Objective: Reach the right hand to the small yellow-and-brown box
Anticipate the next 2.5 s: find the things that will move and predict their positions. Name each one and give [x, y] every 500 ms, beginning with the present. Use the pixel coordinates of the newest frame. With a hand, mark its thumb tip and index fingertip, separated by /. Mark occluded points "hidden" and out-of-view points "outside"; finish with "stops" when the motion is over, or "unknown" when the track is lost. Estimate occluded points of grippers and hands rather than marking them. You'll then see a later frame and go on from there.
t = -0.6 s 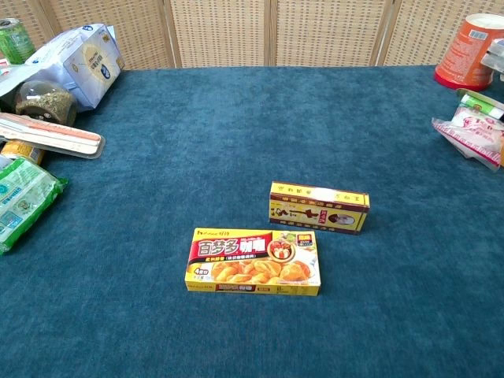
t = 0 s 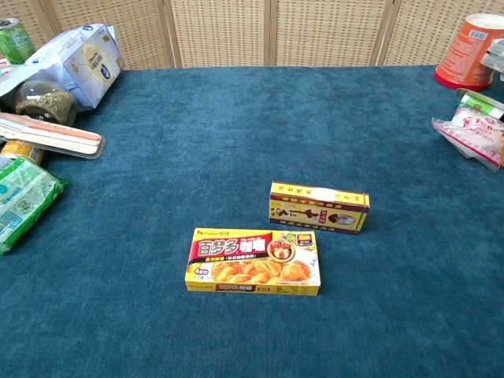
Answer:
small yellow-and-brown box: [319, 208] [319, 208] [319, 208] [319, 208] [333, 193] [362, 149]
five-fingered robot hand: outside [391, 208]/[356, 103] [344, 239]/[316, 145] [326, 226]/[304, 160] [334, 205]/[344, 174] [357, 150]/[370, 123]

